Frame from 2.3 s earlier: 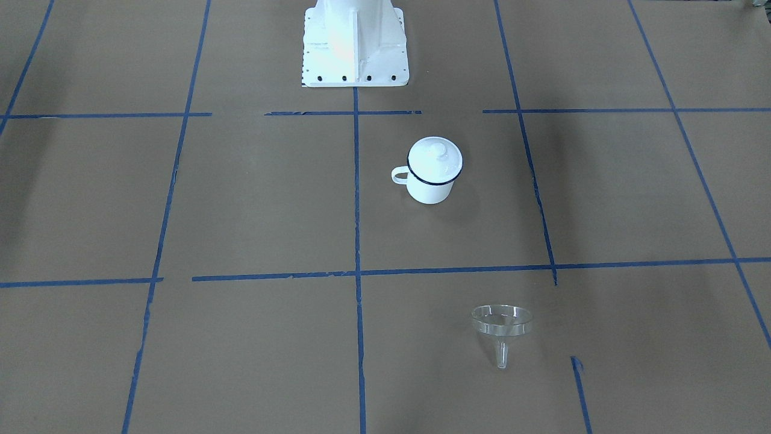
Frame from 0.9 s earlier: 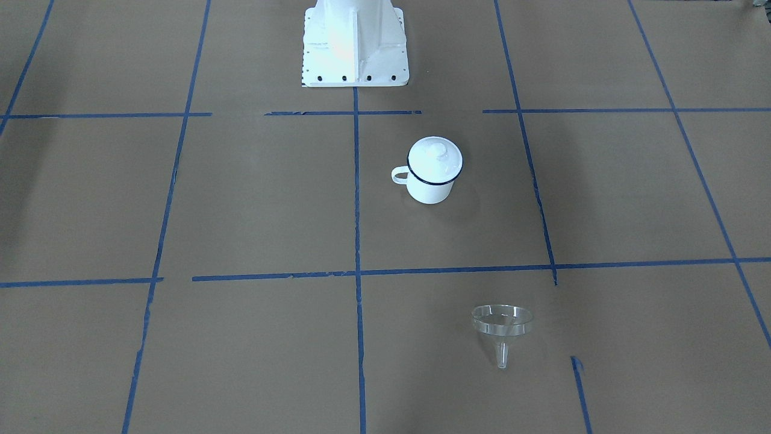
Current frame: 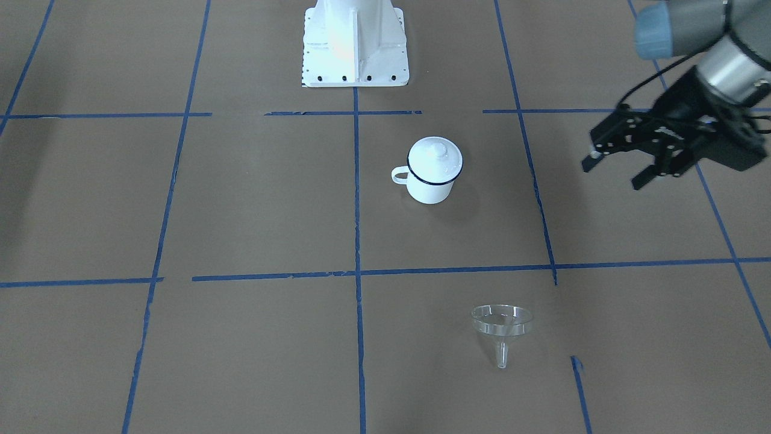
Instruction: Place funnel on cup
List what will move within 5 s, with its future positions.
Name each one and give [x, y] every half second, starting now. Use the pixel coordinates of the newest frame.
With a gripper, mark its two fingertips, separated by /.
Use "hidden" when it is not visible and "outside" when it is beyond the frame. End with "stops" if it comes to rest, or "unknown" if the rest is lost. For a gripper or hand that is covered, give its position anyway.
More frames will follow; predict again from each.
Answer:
white round lid: [435, 158] [435, 158] [435, 158] [435, 158] [435, 158] [435, 158] [435, 157] [434, 156] [453, 144] [493, 121] [509, 161]
robot's left gripper: [636, 187]/[588, 170] [488, 159]/[443, 159] [450, 149]/[408, 155] [455, 150]/[414, 158] [458, 150]/[416, 158] [460, 151]/[420, 158] [457, 151]/[422, 158] [445, 153]/[429, 155] [454, 133]/[438, 135] [507, 114]/[489, 114] [524, 155]/[508, 153]

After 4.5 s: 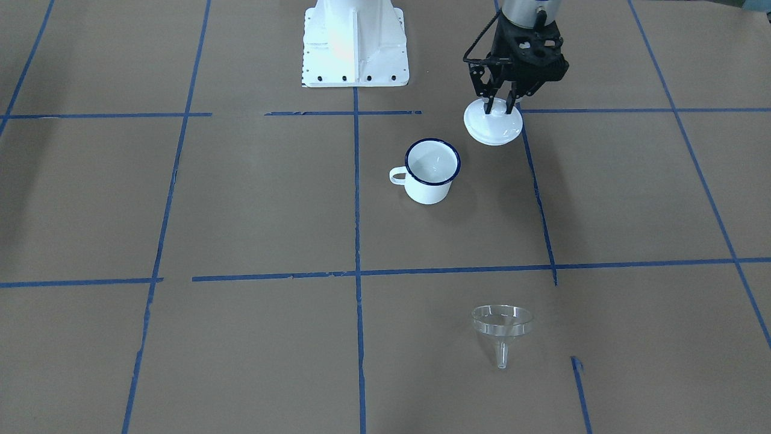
white round lid: [493, 121] [508, 160] [509, 173] [508, 180] stops
robot's left gripper: [506, 113]/[488, 114] [524, 154]/[508, 153] [524, 172]/[509, 171] [521, 175]/[506, 174] [519, 178]/[504, 177] [522, 175]/[495, 175] [530, 184]/[490, 189] [511, 228]/[493, 243] [492, 281]/[491, 305] [498, 296]/[500, 320] [508, 309]/[513, 330]

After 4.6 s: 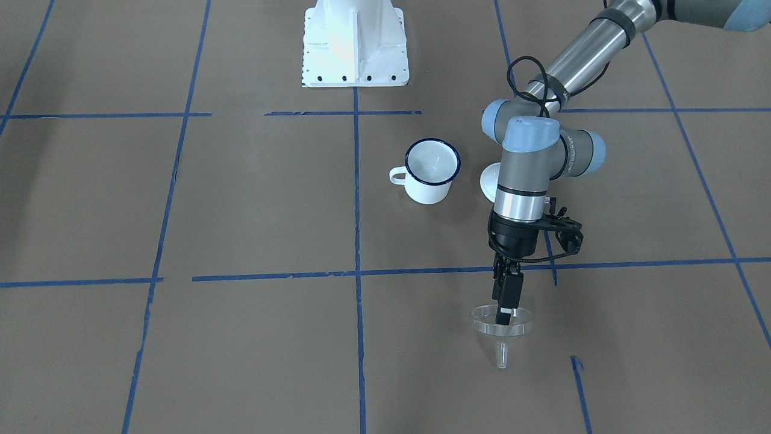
clear plastic funnel: [502, 329] [502, 329] [502, 329] [496, 322] [478, 305] [468, 246] [461, 166] [453, 138] [445, 144] [437, 149] [437, 151]
robot's left gripper: [500, 299]/[502, 322] [509, 313]/[514, 333] [509, 325]/[511, 336] [511, 334]/[512, 335] [501, 326]/[501, 327] [453, 235]/[452, 236] [439, 140]/[437, 140] [438, 130]/[436, 131] [422, 145]/[420, 145] [413, 155]/[411, 156] [416, 158]/[414, 158]

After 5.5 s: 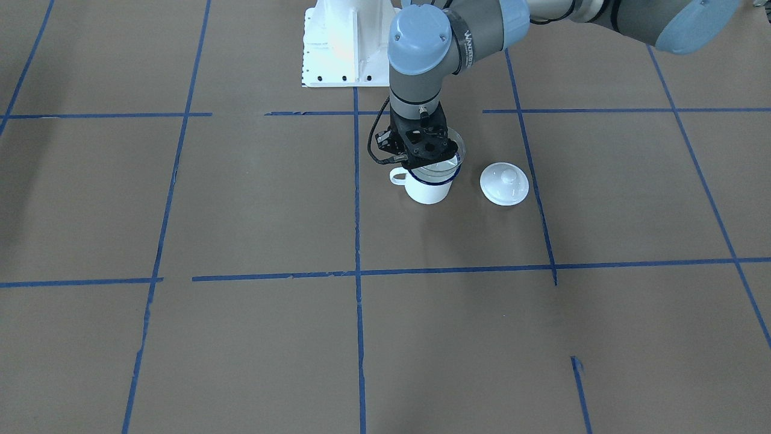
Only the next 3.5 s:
robot's left gripper: [413, 158]/[412, 158] [411, 165]/[410, 165] [418, 166]/[405, 169] [455, 148]/[409, 154] [600, 155]/[545, 149] outside/[767, 152] outside outside

